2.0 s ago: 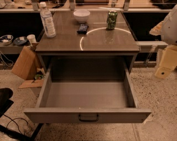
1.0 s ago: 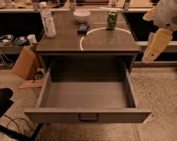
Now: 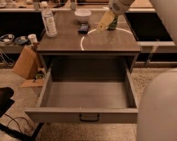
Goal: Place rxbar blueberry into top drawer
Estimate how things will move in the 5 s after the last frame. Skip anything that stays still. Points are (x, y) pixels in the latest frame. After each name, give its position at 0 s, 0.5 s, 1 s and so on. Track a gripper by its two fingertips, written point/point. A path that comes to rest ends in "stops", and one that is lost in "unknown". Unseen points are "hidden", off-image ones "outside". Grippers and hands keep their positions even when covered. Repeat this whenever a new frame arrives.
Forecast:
robot gripper: (98, 31)/(106, 10) (94, 32)/(104, 12) (90, 32)/(102, 14) (83, 32)/(98, 16) (71, 30)/(91, 19) (69, 30)/(93, 22) (74, 31)/(95, 25) (74, 32)/(95, 26) (74, 33)/(95, 26) (72, 30)/(95, 25) (71, 28)/(94, 24)

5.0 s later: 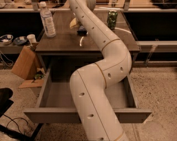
dark blue rxbar snack bar: (83, 29) (83, 29) (83, 29) (82, 29) (79, 29) (79, 25) (79, 22) (80, 20) (82, 22) (92, 26) (99, 28)
robot gripper: (71, 28)/(94, 24) (69, 31)/(93, 27) (69, 31)/(92, 28) (70, 31)/(90, 28) (74, 30)/(84, 28) (73, 26)/(84, 24) (73, 22)/(84, 20) (75, 21)/(86, 19) (76, 23)/(87, 21) (85, 28)/(97, 26) (91, 28)/(105, 29)

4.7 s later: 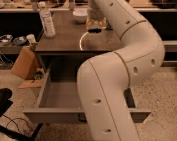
dark blue rxbar snack bar: (95, 28) (101, 28) (108, 29) (110, 39) (104, 69) (102, 86) (102, 91) (103, 92) (104, 94) (104, 97) (104, 97)
robot gripper: (88, 29)/(101, 28) (93, 28)/(108, 29) (98, 26)/(114, 30) (100, 36)/(117, 40) (96, 67)/(110, 69) (95, 85)/(108, 87) (95, 91)/(107, 92) (97, 92)/(109, 92) (94, 91)/(115, 92) (90, 90)/(120, 91) (88, 90)/(121, 91)

